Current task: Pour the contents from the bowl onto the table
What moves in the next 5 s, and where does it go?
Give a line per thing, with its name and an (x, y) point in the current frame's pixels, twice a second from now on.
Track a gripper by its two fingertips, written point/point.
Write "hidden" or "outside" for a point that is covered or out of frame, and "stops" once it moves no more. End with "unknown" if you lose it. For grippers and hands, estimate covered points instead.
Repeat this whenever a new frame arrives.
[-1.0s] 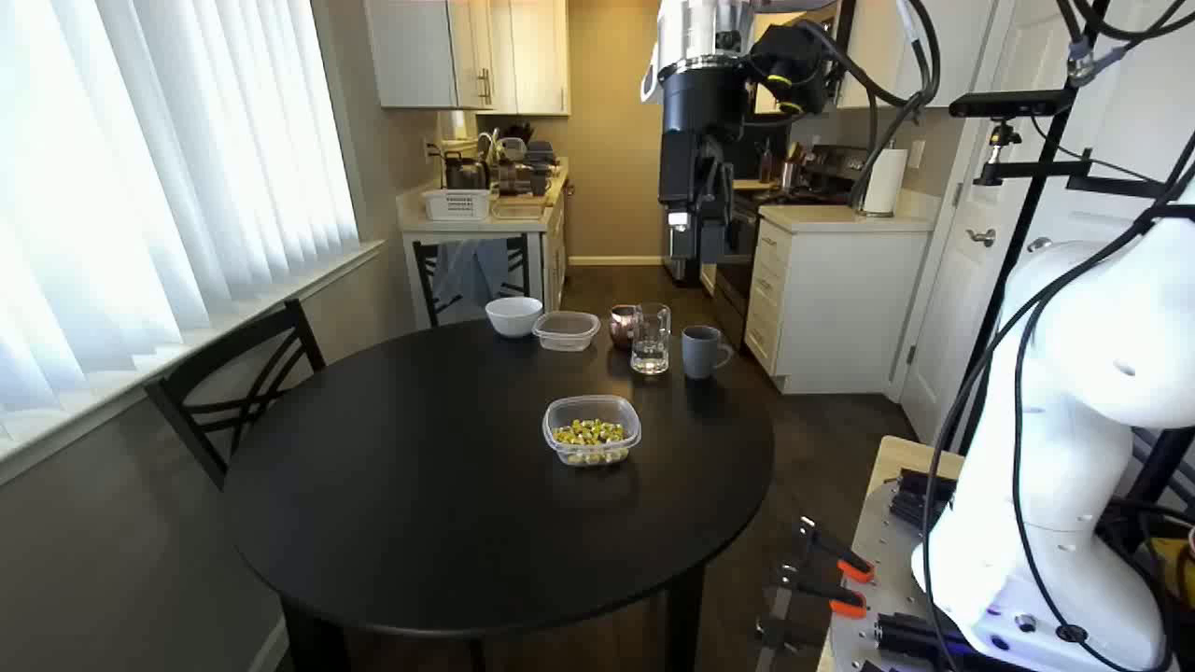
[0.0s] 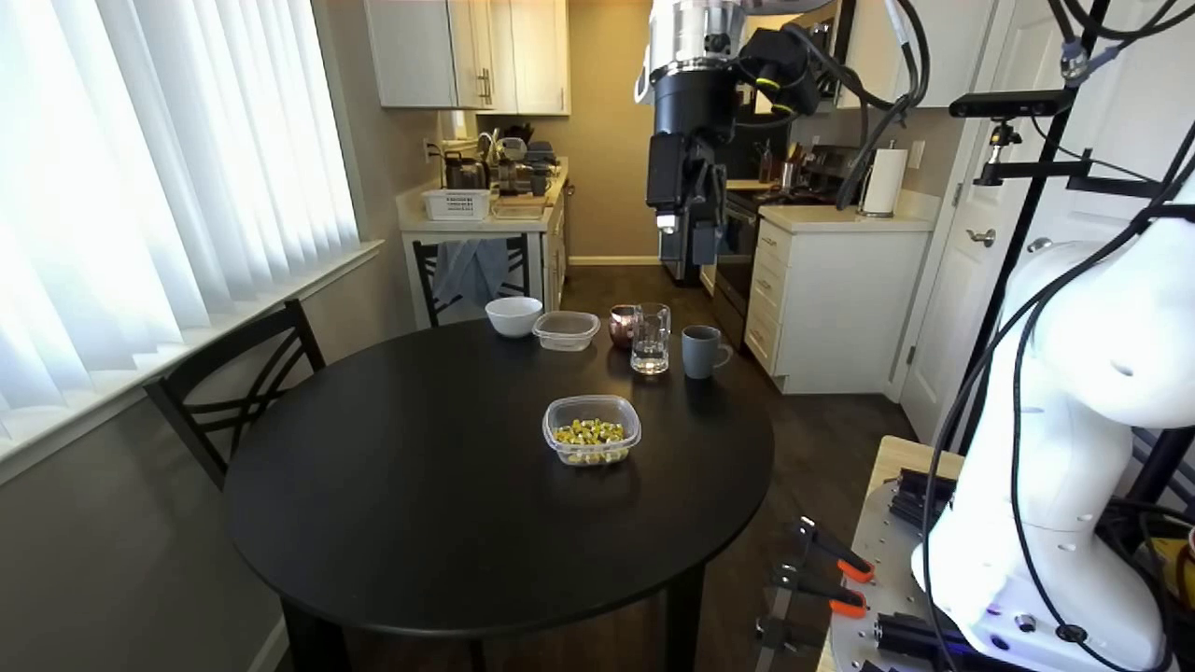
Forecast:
clear plastic bowl: (592, 429) (592, 429) (592, 429) (592, 429) (592, 429) (592, 429) (592, 429) (592, 429) (590, 428) (585, 426) (544, 407)
gold-wrapped candies: (590, 439) (590, 439) (590, 439) (590, 439) (590, 439) (590, 439) (590, 439) (590, 439) (588, 438) (582, 435) (539, 417)
gripper: (705, 264)/(675, 263) (632, 248)/(583, 258) (620, 329)/(572, 355) (617, 337)/(570, 367) (581, 390)/(535, 410) (575, 430)/(527, 439) (563, 434)/(514, 439) (565, 433)/(525, 441) (559, 443)/(541, 447) (548, 432)/(545, 433) (505, 403)/(502, 403)

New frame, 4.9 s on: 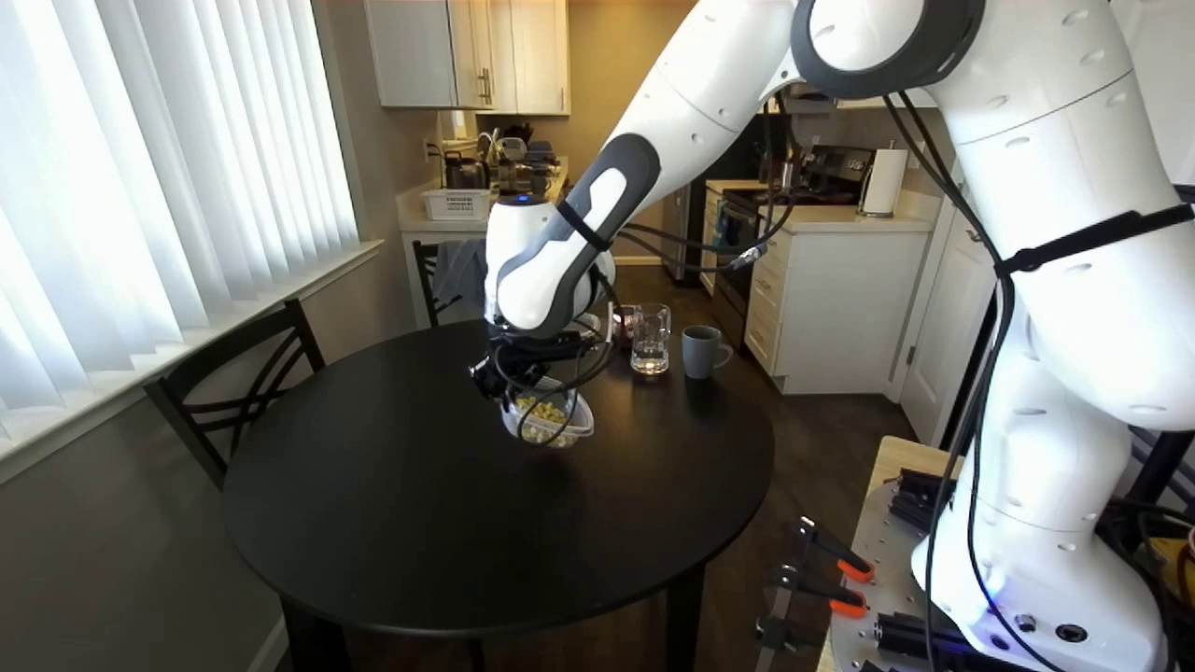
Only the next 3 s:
clear plastic bowl: (547, 411) (527, 382) (499, 366) (491, 371) (486, 376) (507, 386) (525, 394)
gold-wrapped candies: (541, 420) (523, 397) (500, 385) (501, 398) (505, 413) (523, 448) (540, 478)
gripper: (510, 409)/(507, 410) (497, 370)/(494, 370) (483, 357)/(481, 356) (485, 335)/(483, 334) (486, 349)/(485, 348) (515, 352)/(514, 349) (524, 337)/(523, 334)

